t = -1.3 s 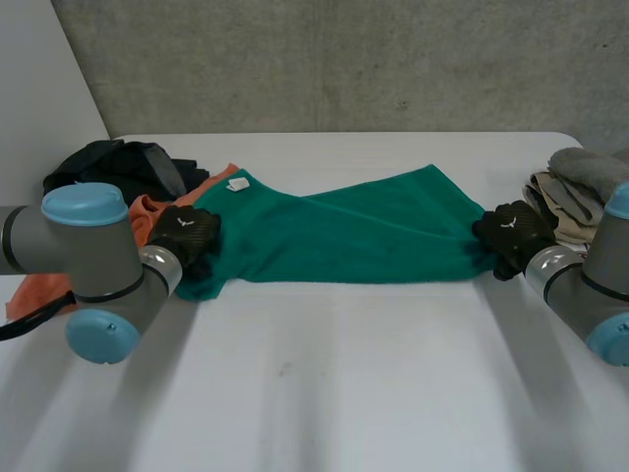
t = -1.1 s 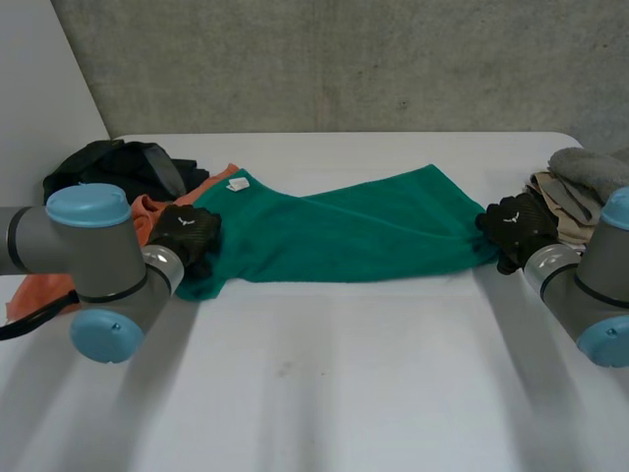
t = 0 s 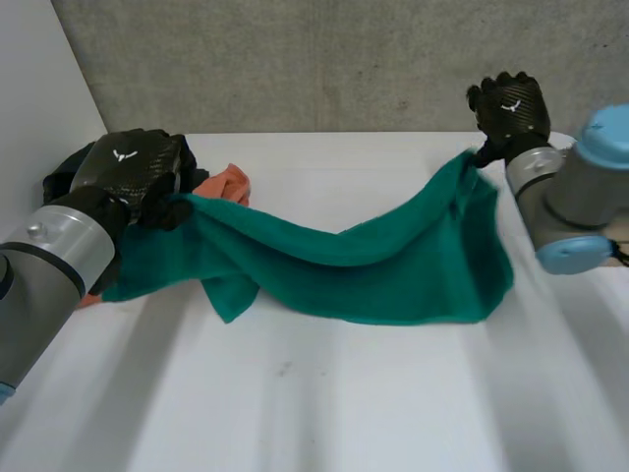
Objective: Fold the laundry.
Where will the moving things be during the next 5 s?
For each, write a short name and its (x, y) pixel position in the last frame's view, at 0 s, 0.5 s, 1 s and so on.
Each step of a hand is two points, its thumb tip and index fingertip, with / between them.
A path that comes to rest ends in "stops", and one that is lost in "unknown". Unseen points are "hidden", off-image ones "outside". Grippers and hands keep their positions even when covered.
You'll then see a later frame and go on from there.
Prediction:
green towel: (324, 257) (297, 253) (279, 238) (344, 306) (344, 33) (340, 116) (336, 199) (333, 249) (333, 249) (345, 277) (360, 287)
left robot hand: (186, 210)/(184, 194) (204, 179)/(202, 159) (202, 151)/(199, 132) (189, 296)/(195, 273) (140, 6)/(142, 0) (154, 134)/(165, 113) (168, 263)/(188, 226) (180, 336)/(204, 296) (186, 314)/(207, 284) (156, 366)/(184, 334) (166, 322)/(186, 293)
right robot hand: (478, 163)/(473, 102) (466, 302)/(449, 232) (480, 293)/(460, 246) (559, 303)/(521, 266) (602, 18)/(592, 0) (572, 124)/(559, 96) (543, 229)/(526, 191) (526, 295)/(505, 251) (522, 300)/(500, 256) (557, 332)/(522, 291) (563, 308)/(526, 271)

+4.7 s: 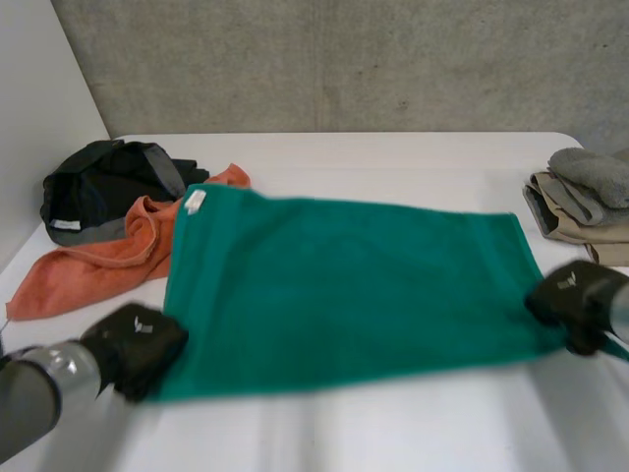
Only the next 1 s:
green towel: (351, 291) (366, 284) (352, 265)
left robot hand: (141, 395)/(173, 360) (183, 272)/(195, 249) (200, 205)/(213, 171)
right robot hand: (575, 348)/(533, 308) (555, 281)/(521, 246) (512, 218)/(496, 185)

